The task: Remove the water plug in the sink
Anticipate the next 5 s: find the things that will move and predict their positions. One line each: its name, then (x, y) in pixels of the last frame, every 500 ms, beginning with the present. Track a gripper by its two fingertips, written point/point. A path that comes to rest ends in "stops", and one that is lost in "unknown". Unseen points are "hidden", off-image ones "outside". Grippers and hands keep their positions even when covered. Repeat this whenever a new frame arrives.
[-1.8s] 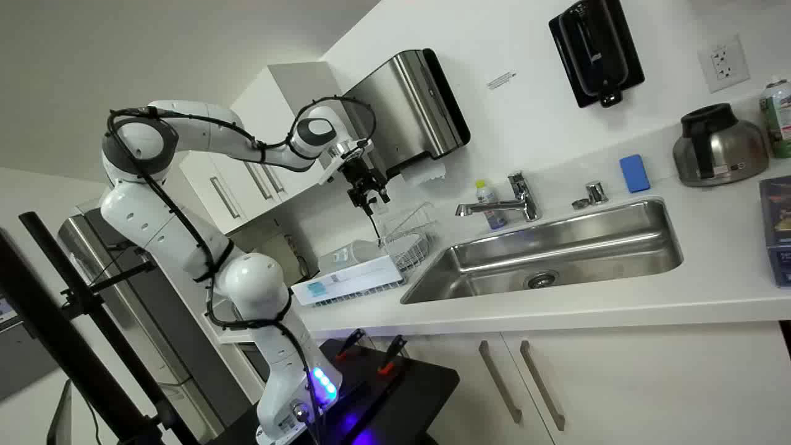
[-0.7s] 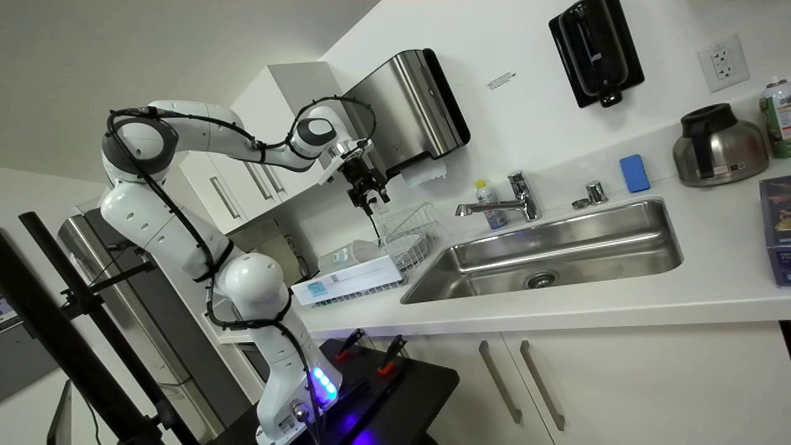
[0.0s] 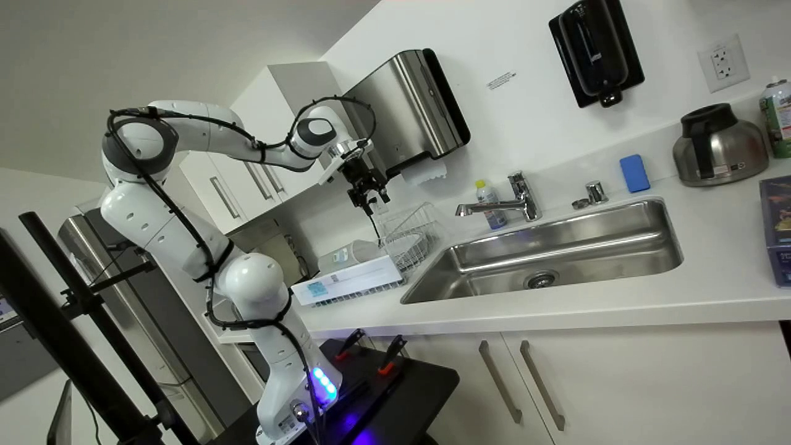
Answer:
gripper: (388, 202)/(372, 214) (388, 202)/(372, 214) (390, 201)/(374, 213) (428, 198)/(411, 206) (463, 209)/(447, 214) (486, 197)/(468, 206) (505, 223)/(483, 229) (524, 229)/(501, 237) (526, 237)/(503, 245) (540, 252)/(514, 262) (548, 266)/(522, 275)

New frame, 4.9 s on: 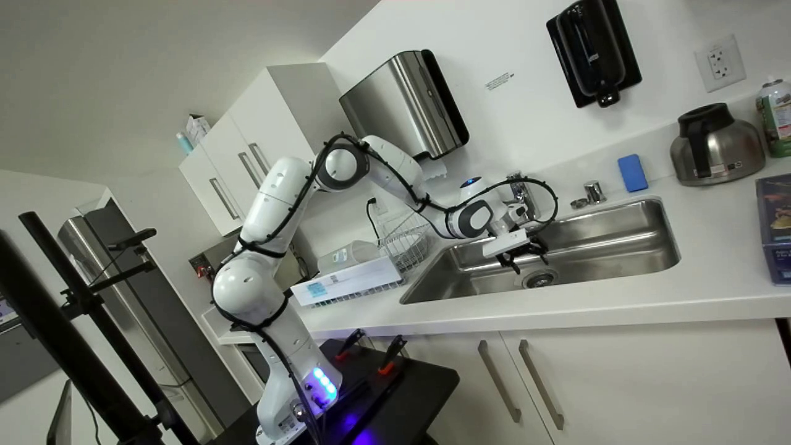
round metal sink plug: (540, 281) (540, 281) (540, 281) (540, 281) (540, 281) (540, 281) (540, 280) (543, 274) (558, 253) (574, 256) (588, 261)
gripper: (546, 262)/(520, 272) (549, 271)/(526, 280) (546, 277)/(538, 279) (547, 277)/(536, 281) (546, 280)/(537, 282) (546, 283)/(536, 285) (545, 283)/(540, 285) (546, 271)/(541, 273) (563, 249)/(558, 250) (578, 254)/(574, 255) (593, 260)/(589, 261)

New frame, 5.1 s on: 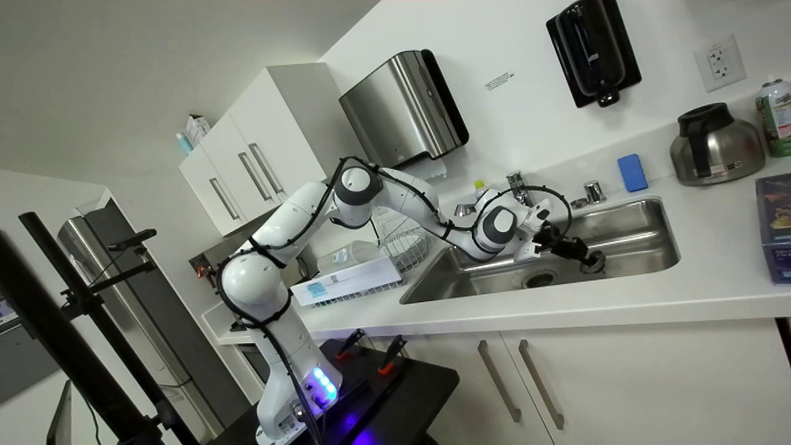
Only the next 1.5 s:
gripper: (595, 261)/(591, 261) (600, 259)/(590, 263) (598, 248)/(580, 253) (584, 221)/(560, 226)

